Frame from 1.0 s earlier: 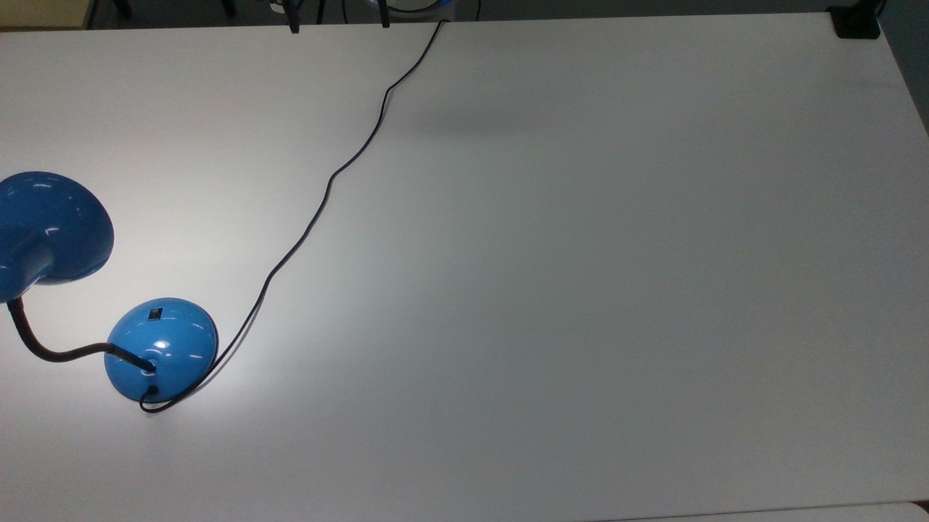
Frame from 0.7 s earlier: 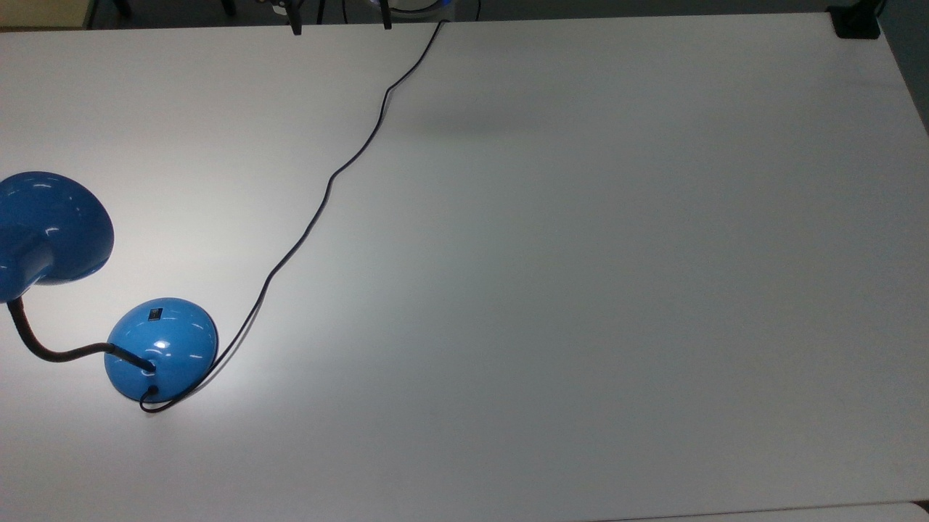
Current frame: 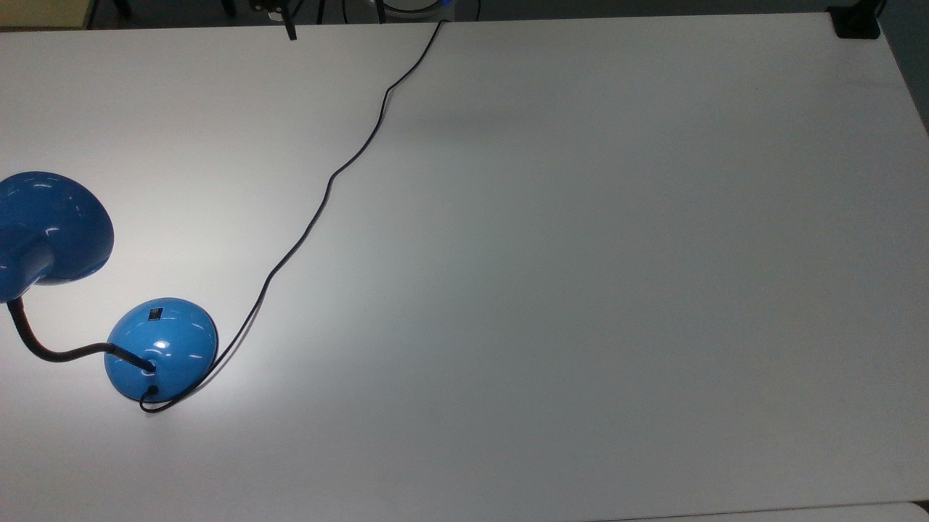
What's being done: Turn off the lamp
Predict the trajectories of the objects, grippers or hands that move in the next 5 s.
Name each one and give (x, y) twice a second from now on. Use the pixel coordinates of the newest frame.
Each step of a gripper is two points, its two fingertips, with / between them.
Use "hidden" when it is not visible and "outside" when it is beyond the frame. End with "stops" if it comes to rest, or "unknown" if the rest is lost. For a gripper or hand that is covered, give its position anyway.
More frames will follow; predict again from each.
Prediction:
black robot gripper: (293, 38)/(382, 22) (190, 44)/(269, 25) (121, 144)/(132, 144) (99, 244)/(104, 246) (122, 289)/(128, 291) (148, 317)/(154, 318) (148, 318)/(154, 319) (149, 313)/(155, 315) (147, 308)/(153, 310) (149, 306)/(155, 309) (178, 219)/(208, 219)

